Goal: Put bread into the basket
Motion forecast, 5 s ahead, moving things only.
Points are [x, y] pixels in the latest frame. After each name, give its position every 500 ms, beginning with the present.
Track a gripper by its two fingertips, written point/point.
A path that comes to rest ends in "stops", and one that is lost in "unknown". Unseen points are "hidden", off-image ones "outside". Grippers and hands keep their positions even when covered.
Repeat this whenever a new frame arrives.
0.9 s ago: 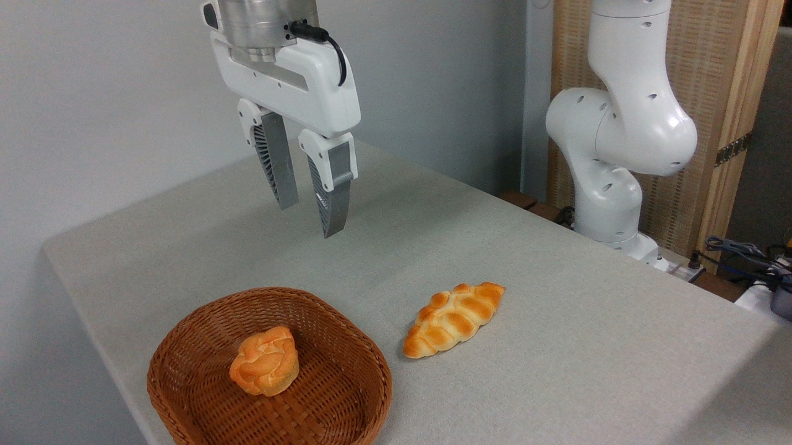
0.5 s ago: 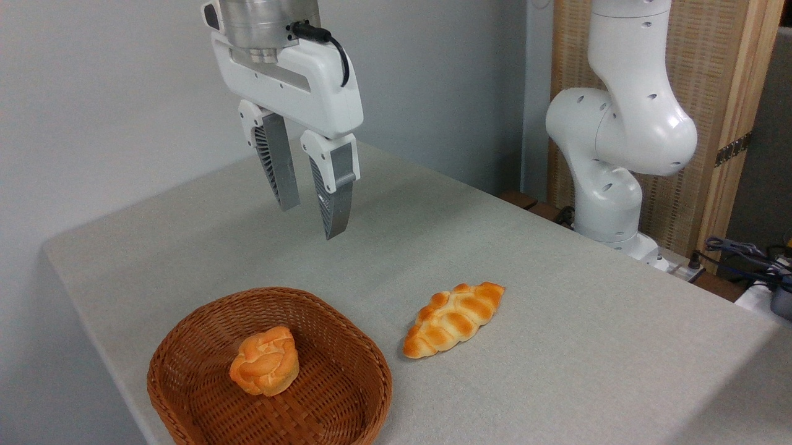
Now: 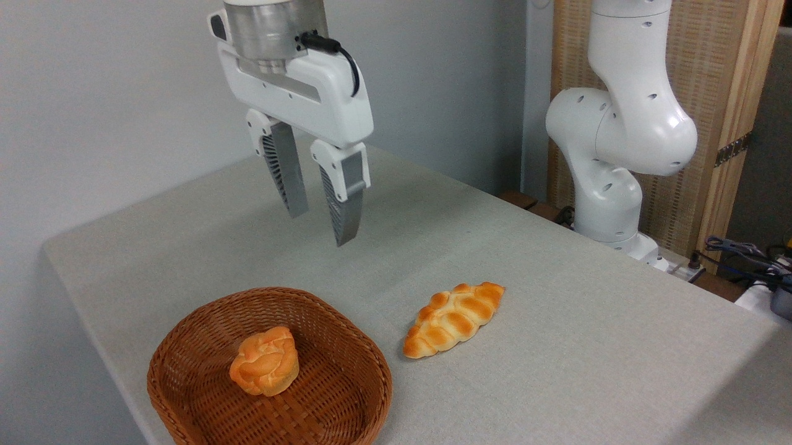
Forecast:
long braided bread: [453, 319] [453, 319] [452, 318] [451, 316] [451, 315] [452, 316] [453, 316] [435, 310] [354, 295] [292, 361] [297, 396]
robot gripper: [299, 215]/[345, 242] [353, 229]/[402, 255] [384, 257]/[429, 282] [415, 285]/[455, 309] [440, 308]/[475, 331] [442, 309]/[471, 328] [444, 309]/[467, 325] [426, 301]/[446, 312] [349, 284]/[368, 295] [286, 350]/[303, 365] [281, 349]/[308, 375]

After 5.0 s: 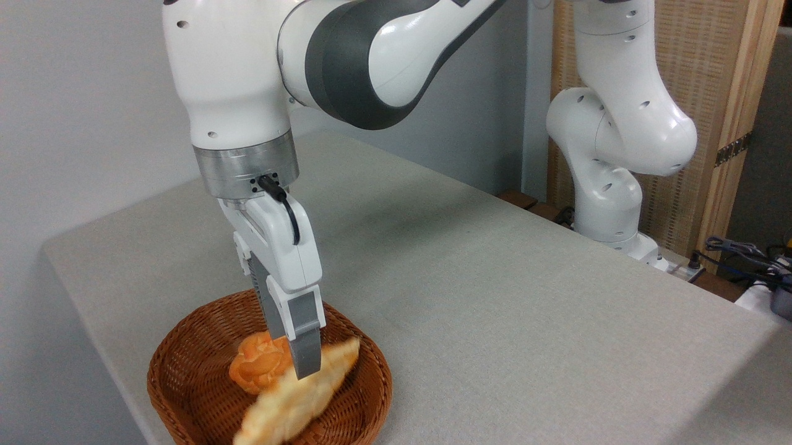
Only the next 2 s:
long braided bread: [297, 396] [286, 389] stops
robot gripper: [281, 349]/[308, 375] [271, 298]/[313, 332] [291, 201]/[340, 231] [307, 197]/[351, 224] [304, 198]/[349, 225]

